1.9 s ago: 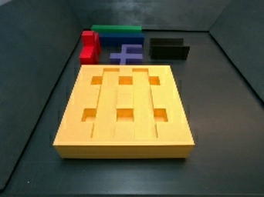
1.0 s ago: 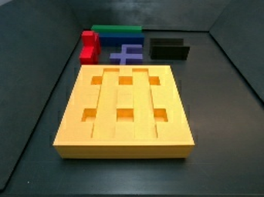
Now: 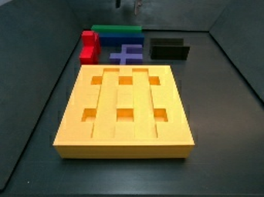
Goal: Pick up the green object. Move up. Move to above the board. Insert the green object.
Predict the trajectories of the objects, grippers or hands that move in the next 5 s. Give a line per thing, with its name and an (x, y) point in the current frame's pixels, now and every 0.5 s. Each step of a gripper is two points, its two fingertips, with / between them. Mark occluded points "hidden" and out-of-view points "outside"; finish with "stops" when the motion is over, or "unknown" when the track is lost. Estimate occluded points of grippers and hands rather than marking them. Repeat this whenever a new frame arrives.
robot gripper: (118, 8)/(137, 15) (119, 8)/(133, 16) (119, 11)/(127, 19) (116, 12)/(120, 21) (117, 14)/(119, 23) (118, 19)/(120, 28) (117, 22)/(118, 29) (117, 26)/(117, 31) (116, 26)/(116, 31) (118, 28)/(117, 32) (119, 29)/(119, 33)

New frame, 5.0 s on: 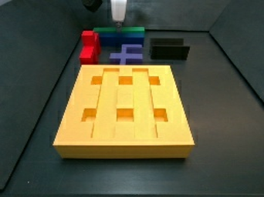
green rectangular bar: (119, 33) hidden hidden hidden hidden hidden hidden hidden hidden (112, 4) (106, 25)
robot gripper: (119, 29)/(119, 33) outside outside outside outside outside outside outside outside outside (90, 28)/(118, 29)

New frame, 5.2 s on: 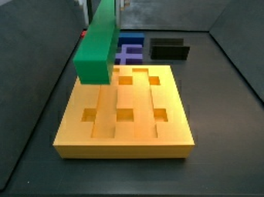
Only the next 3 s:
green rectangular bar: (101, 39) (106, 58) (108, 76) (107, 86) (106, 90) (106, 92) (106, 94)
robot gripper: (90, 28)/(118, 29) (95, 49)/(121, 49) (97, 68)/(121, 70) (96, 79)/(119, 80) (95, 83)/(118, 84) (95, 85)/(118, 87) (95, 88)/(118, 90)

